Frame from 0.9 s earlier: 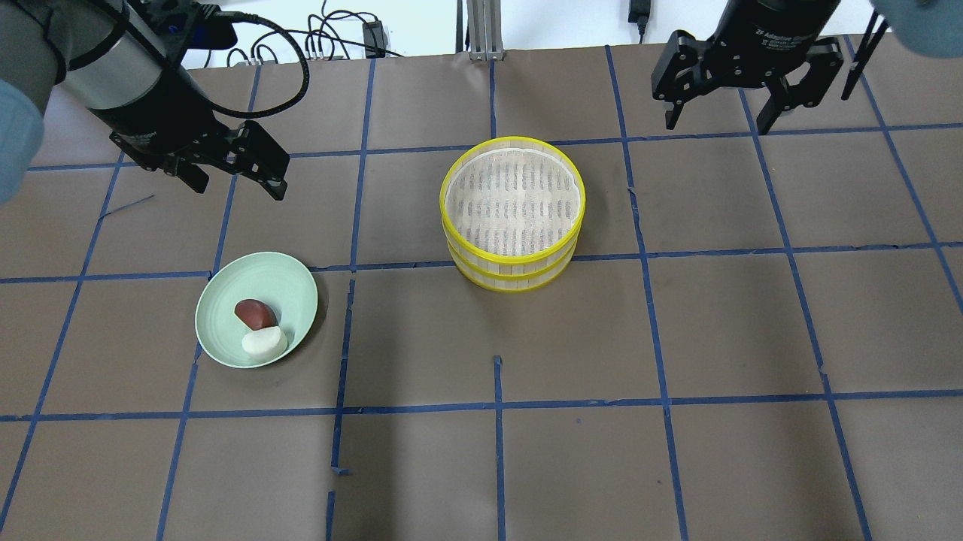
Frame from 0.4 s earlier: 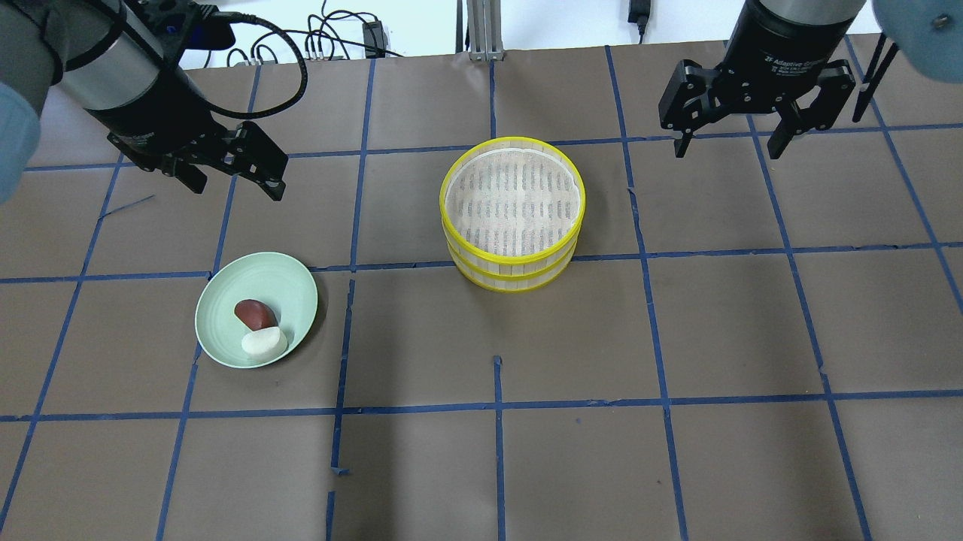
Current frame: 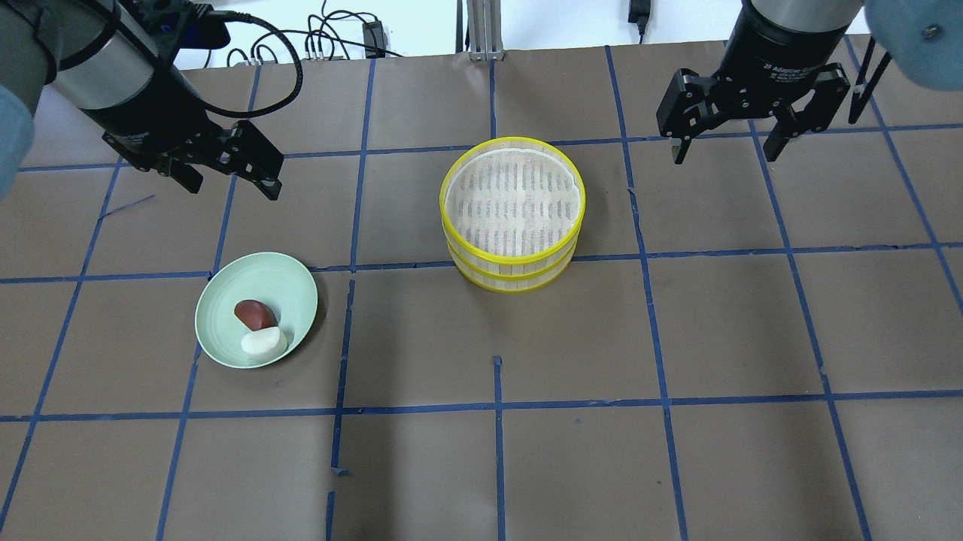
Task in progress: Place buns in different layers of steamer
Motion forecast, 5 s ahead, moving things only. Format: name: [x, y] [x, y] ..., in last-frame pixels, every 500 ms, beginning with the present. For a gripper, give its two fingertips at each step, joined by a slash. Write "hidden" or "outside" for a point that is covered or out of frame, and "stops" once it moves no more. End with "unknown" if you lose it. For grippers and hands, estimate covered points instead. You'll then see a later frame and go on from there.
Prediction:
white bun: [265, 344] [265, 344] [265, 344] [265, 344] [265, 344] [265, 344] [263, 319] [330, 268] [404, 244] [462, 248] [521, 252]
reddish-brown bun: [254, 314] [254, 314] [254, 314] [254, 314] hidden hidden [260, 292] [269, 278] [274, 270] stops
yellow-rimmed steamer tier: [513, 206] [513, 206] [513, 206] [514, 206] [519, 203] [522, 202] [588, 165] [687, 149] [733, 149] [735, 155] [736, 161]
robot's left gripper: [201, 189]/[274, 195] [165, 224]/[235, 230] [174, 310]/[235, 309] [213, 338]/[265, 334] [229, 351]/[276, 346] [240, 356]/[275, 353] [250, 341]/[262, 340] [293, 277]/[299, 276] [449, 226]/[455, 224] [511, 216]/[531, 210] [390, 199]/[444, 199]
robot's right gripper: [677, 157]/[761, 155] [645, 140]/[718, 139] [572, 169]/[631, 170] [564, 186]/[618, 186] [579, 193]/[600, 193] [588, 197]/[593, 197] [647, 160]/[652, 160] [763, 125]/[769, 125] [821, 134]/[826, 133] [818, 145]/[824, 144] [774, 143]/[780, 143]

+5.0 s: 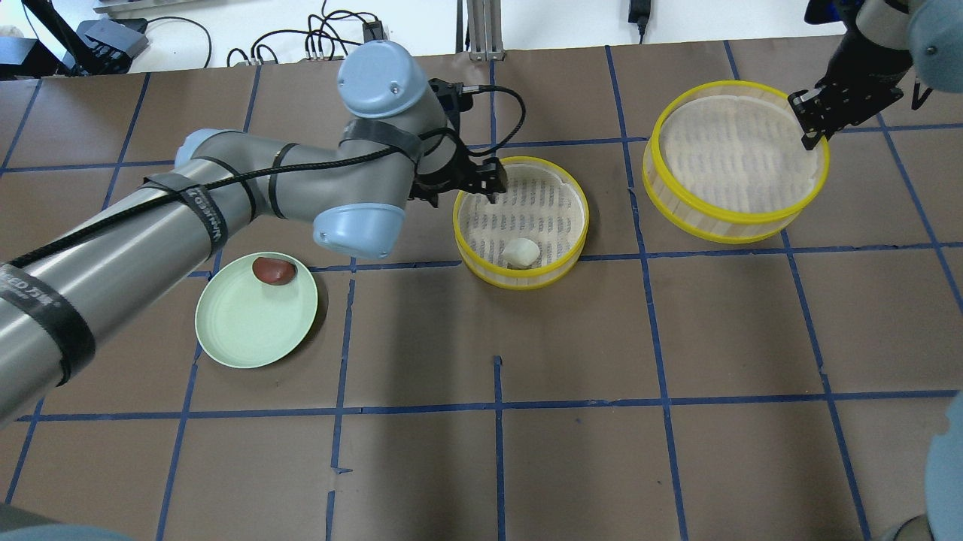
reddish-brown bun: [274, 270] [274, 270] [274, 270] [273, 269] [270, 258] [272, 237] [311, 188] [403, 162] [467, 172] [481, 176] [479, 176]
yellow-rimmed steamer tier: [736, 161] [642, 172] [548, 183] [521, 188] [521, 192] [522, 197] stops
robot's left gripper: [390, 199]/[444, 199] [254, 251]/[306, 257] [238, 278]/[286, 284] [242, 276]/[288, 282] [258, 264]/[269, 265] [262, 235]/[268, 235] [326, 173]/[332, 174] [401, 166]/[408, 164] [471, 175]/[477, 172] [464, 184]/[503, 165] [359, 167]/[418, 169]
robot's right gripper: [774, 143]/[780, 143] [628, 169]/[633, 169] [589, 187]/[594, 187] [587, 190]/[592, 190] [588, 194]/[594, 195] [589, 199]/[594, 200] [587, 205]/[594, 206] [585, 199]/[604, 200] [624, 141]/[692, 141] [674, 134]/[757, 135] [673, 147]/[757, 148]

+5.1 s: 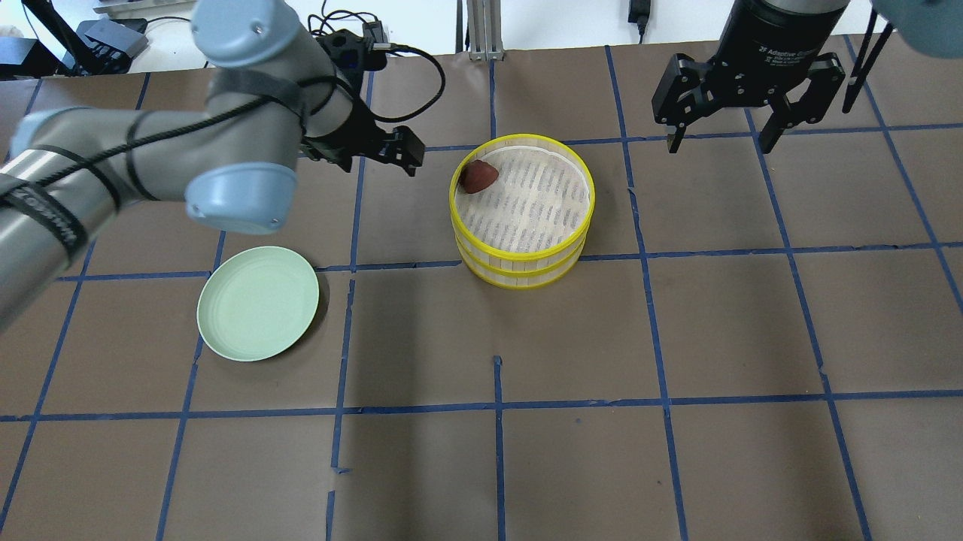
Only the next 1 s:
robot's left gripper: [320, 168]/[380, 173] [205, 180]/[276, 181] [194, 196]/[268, 197]

